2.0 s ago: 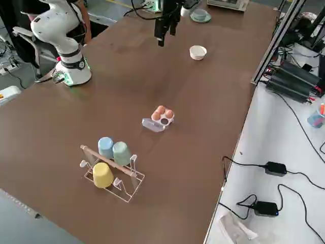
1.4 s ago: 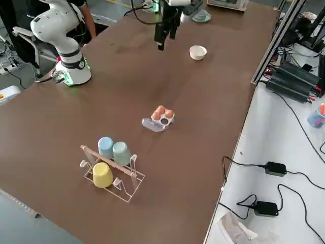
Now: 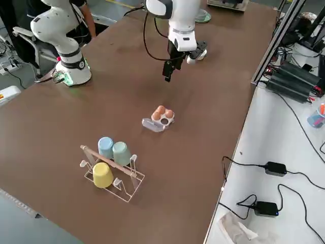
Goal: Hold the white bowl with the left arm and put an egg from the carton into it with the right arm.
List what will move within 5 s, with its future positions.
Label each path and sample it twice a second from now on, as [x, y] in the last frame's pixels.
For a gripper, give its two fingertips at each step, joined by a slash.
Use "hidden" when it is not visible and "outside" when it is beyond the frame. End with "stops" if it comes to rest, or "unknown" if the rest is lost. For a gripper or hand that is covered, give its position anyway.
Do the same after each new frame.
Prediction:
robot's left gripper: [224, 4]/[233, 8] [216, 18]/[226, 23] [210, 33]/[221, 39] [205, 41]/[215, 47] [200, 44]/[210, 50] [197, 46]/[207, 51] stops
robot's right gripper: [168, 81]/[178, 70] [174, 100]/[183, 89] [174, 107]/[182, 96] [173, 108]/[181, 97] [169, 118]/[176, 106] [167, 119]/[174, 107] [166, 118]/[173, 107] [167, 118]/[174, 108] [167, 119]/[174, 109] [168, 118]/[173, 111] [169, 118]/[173, 112]

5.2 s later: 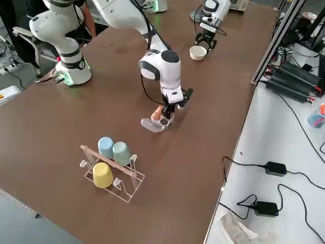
brown egg: [169, 114] [171, 113] [178, 99] hidden hidden hidden hidden [200, 52] [201, 54] hidden hidden
robot's left gripper: [197, 47]/[207, 52] [197, 47]/[207, 52] [197, 47]/[207, 52] [197, 47]/[207, 52] [197, 47]/[207, 52] [197, 47]/[207, 52] [197, 47]/[207, 52] [197, 47]/[207, 52] [199, 44]/[210, 49] [203, 40]/[214, 44] [221, 24]/[233, 25]
robot's right gripper: [169, 118]/[173, 112] [171, 115]/[175, 110] [178, 103]/[182, 97] [196, 72]/[200, 66] [201, 49]/[206, 43] [198, 49]/[202, 43] [196, 49]/[200, 44] [196, 51]/[200, 44] [197, 53]/[204, 44] [194, 64]/[201, 51] [185, 77]/[189, 64]

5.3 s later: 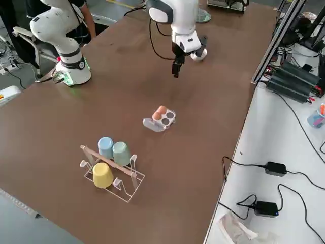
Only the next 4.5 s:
robot's left gripper: [230, 12]/[242, 12] outside outside outside outside outside outside outside outside outside
robot's right gripper: [176, 76]/[182, 64] [162, 54]/[172, 43] [156, 51]/[168, 40] [155, 53]/[167, 43] [155, 52]/[168, 42] [155, 51]/[168, 41] [155, 50]/[168, 41] stops

